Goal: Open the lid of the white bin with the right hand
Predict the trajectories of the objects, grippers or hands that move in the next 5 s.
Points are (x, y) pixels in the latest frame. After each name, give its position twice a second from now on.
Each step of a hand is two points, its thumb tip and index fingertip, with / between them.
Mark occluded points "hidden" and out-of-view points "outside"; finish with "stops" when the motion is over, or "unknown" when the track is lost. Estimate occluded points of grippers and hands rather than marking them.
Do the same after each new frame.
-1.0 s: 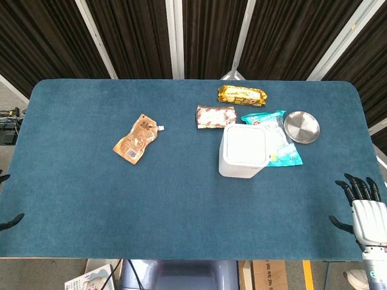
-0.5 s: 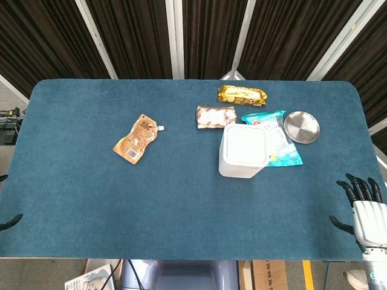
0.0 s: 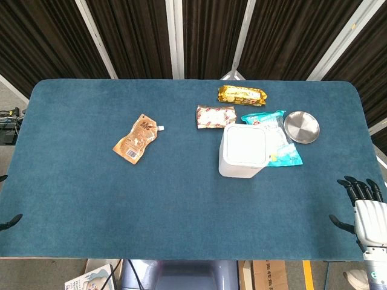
left robot hand: (22, 214)/(7, 176) (25, 213)/(12, 174) (27, 212)/(15, 174) stops
right robot hand: (330, 216)/(337, 181) (319, 187)/(318, 161) (292, 172)/(282, 151) (262, 169)/(250, 149) (253, 172)/(242, 154) (255, 171)/(245, 153) (256, 169)/(246, 152) (275, 164)/(275, 126) (316, 197)/(322, 156) (333, 218)/(341, 179) (330, 222)/(336, 184)

